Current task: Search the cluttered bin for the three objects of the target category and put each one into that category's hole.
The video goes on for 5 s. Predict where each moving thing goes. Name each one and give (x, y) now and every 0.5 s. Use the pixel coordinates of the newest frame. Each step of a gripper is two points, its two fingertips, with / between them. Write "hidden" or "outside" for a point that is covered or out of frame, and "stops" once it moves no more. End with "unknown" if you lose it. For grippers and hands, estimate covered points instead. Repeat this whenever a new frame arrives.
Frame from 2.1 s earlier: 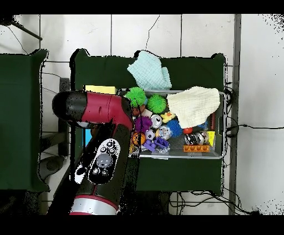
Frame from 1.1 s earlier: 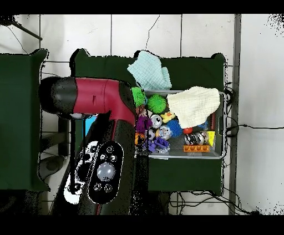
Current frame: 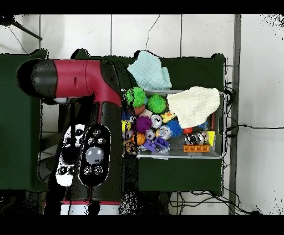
gripper: (87, 84)/(87, 84) (93, 84)/(93, 84) (100, 90)/(100, 90) (100, 90)/(100, 90) (99, 89)/(99, 89) (102, 93)/(102, 93) (106, 101)/(106, 101) (106, 100)/(106, 100) (104, 97)/(104, 97) (102, 93)/(102, 93) (101, 93)/(101, 93)

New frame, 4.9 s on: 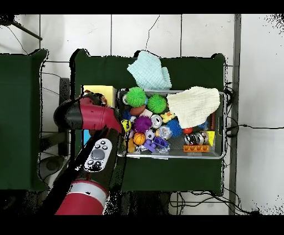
gripper: (101, 93)/(101, 93) (102, 93)/(102, 93) (103, 95)/(103, 95) (101, 101)/(101, 101) (103, 100)/(103, 100) (106, 97)/(106, 97) (109, 97)/(109, 97) (107, 100)/(107, 100) (99, 104)/(99, 104) (99, 102)/(99, 102) (107, 100)/(107, 100)

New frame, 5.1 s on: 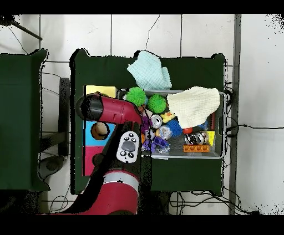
gripper: (108, 99)/(108, 99) (108, 94)/(108, 94) (106, 95)/(106, 95) (103, 98)/(103, 98) (101, 100)/(101, 100) (101, 99)/(101, 99) (101, 99)/(101, 99) (98, 102)/(98, 102) (92, 99)/(92, 99) (94, 98)/(94, 98) (97, 96)/(97, 96)

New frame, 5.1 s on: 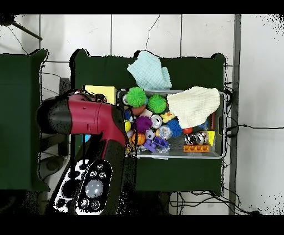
gripper: (98, 95)/(98, 95) (99, 96)/(99, 96) (100, 98)/(100, 98) (101, 103)/(101, 103) (100, 104)/(100, 104) (100, 102)/(100, 102) (100, 94)/(100, 94) (101, 93)/(101, 93) (102, 94)/(102, 94) (104, 103)/(104, 103) (105, 107)/(105, 107)

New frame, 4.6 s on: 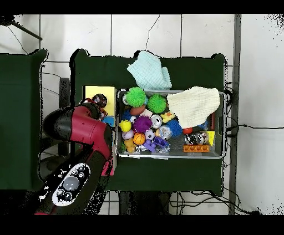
gripper: (104, 103)/(104, 103) (105, 107)/(105, 107) (104, 108)/(104, 108) (104, 106)/(104, 106) (103, 105)/(103, 105) (106, 99)/(106, 99) (104, 101)/(104, 101) (99, 101)/(99, 101) (98, 104)/(98, 104) (98, 106)/(98, 106) (99, 100)/(99, 100)

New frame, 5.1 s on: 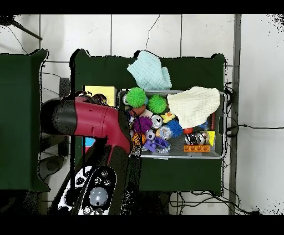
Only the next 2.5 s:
gripper: (101, 99)/(101, 99) (116, 93)/(116, 93) (137, 90)/(137, 90) (140, 88)/(140, 88) (137, 88)/(137, 88) (137, 87)/(137, 87)

